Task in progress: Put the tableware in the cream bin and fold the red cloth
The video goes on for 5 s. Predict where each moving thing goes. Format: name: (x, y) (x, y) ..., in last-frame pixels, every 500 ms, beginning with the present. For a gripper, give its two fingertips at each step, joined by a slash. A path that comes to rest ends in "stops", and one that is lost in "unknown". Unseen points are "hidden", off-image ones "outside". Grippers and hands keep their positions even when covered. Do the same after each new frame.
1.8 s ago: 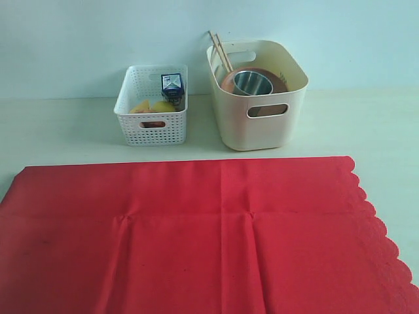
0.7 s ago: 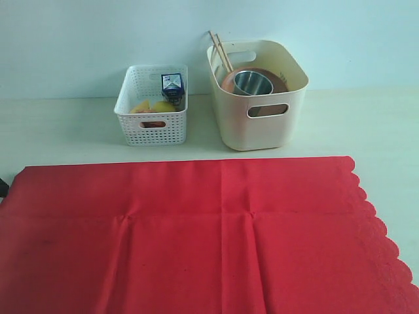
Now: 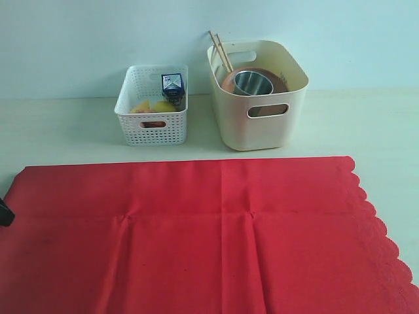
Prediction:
red cloth: (200, 239) (200, 239) (193, 235) (186, 232) (180, 229) (180, 227) (184, 227) (195, 228) (217, 231) (255, 234) (278, 238)
robot's left gripper: (4, 237)/(29, 222) (26, 248)/(46, 228) (50, 242)/(51, 241) (42, 202)/(43, 201) (47, 174)/(48, 173) (89, 164)/(91, 163) (113, 148)/(114, 148) (122, 139)/(124, 138) (201, 135)/(203, 134) (304, 109)/(306, 108) (335, 171)/(370, 163)
robot's right gripper: outside outside outside outside outside (379, 162)/(380, 162) (337, 196)/(338, 196) (329, 221)/(329, 221) (326, 214)/(326, 214) (326, 215)/(326, 215) (387, 190)/(387, 190)

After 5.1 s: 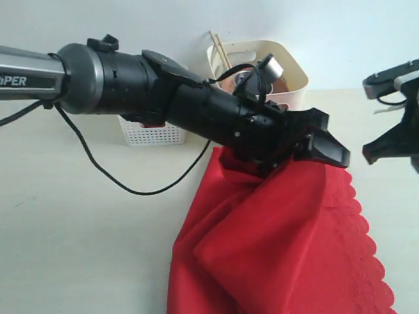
red cloth: (278, 238) (280, 239) (282, 238) (282, 237) (283, 235) (283, 235) (283, 234) (285, 231) (290, 233) (295, 234) (296, 233)
robot's left gripper: (344, 174)/(384, 167) (379, 222)/outside (387, 208)/outside (361, 107)/outside (183, 101)/(228, 119) (140, 64)/(188, 79) (126, 50)/(177, 66) (126, 52)/(177, 68) (126, 49)/(178, 64) stops
robot's right gripper: (414, 168)/(415, 168) (415, 143)/(416, 143) outside (408, 145)/(411, 145) (342, 123)/(380, 109) (332, 194)/(354, 154) (316, 195)/(333, 168) (320, 134)/(320, 134) (327, 152)/(341, 154) (368, 103)/(414, 107) (371, 167)/(417, 174)

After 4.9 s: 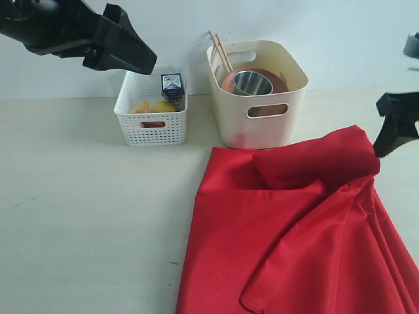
red cloth: (296, 233) (296, 233) (296, 234) (296, 235) (299, 233) (305, 230) (300, 232) (299, 233) (300, 232) (306, 230) (316, 231)
robot's left gripper: (128, 49)/(179, 64) (128, 54)/(178, 70) (128, 65)/(178, 81) (129, 65)/(179, 81) (129, 65)/(179, 81) (129, 67)/(179, 82) (132, 75)/(181, 91) (133, 77)/(182, 94) (134, 67)/(183, 83) stops
robot's right gripper: (376, 150)/outside (311, 213)/(357, 218) (305, 200)/(351, 212) (317, 210)/(327, 212) (370, 221)/(371, 221) (403, 216)/(413, 214) (389, 228)/outside (342, 154)/(380, 161) (342, 149)/(360, 155) (387, 139)/(388, 139) (377, 160)/(415, 177)

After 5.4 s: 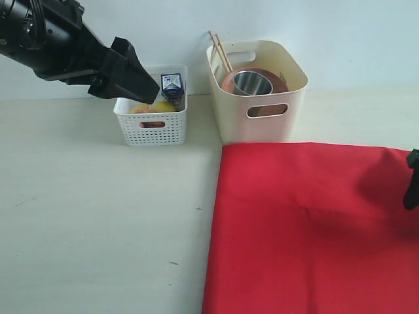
red cloth: (316, 231) (316, 231) (316, 231) (326, 230) (352, 227) (372, 217) (372, 194) (371, 188) (371, 184) (370, 181) (369, 176)
robot's left gripper: (133, 78)/(180, 95) (132, 79)/(180, 97) (154, 85)/(157, 86) (57, 62)/(58, 62) outside outside outside outside outside stops
robot's right gripper: (407, 204)/outside (364, 216)/(410, 225) (387, 215)/outside (404, 220)/(406, 220) outside outside outside outside (392, 138)/(392, 138) (372, 176)/(372, 176) (361, 157)/(361, 157)

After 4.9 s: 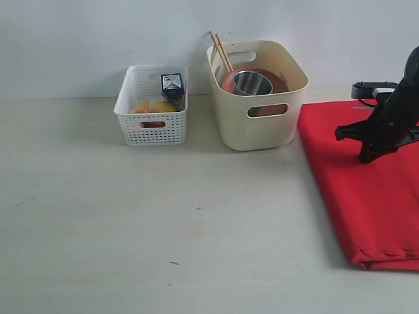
red cloth: (370, 179) (364, 165) (360, 158) (359, 157) (359, 152) (360, 145) (361, 142) stops
robot's right gripper: (364, 162)/(364, 162) (332, 139)/(333, 139) (335, 134)/(336, 134) (372, 138)/(373, 138) (365, 130)/(365, 130) (345, 125)/(345, 126) (387, 83)/(387, 83) outside outside outside outside

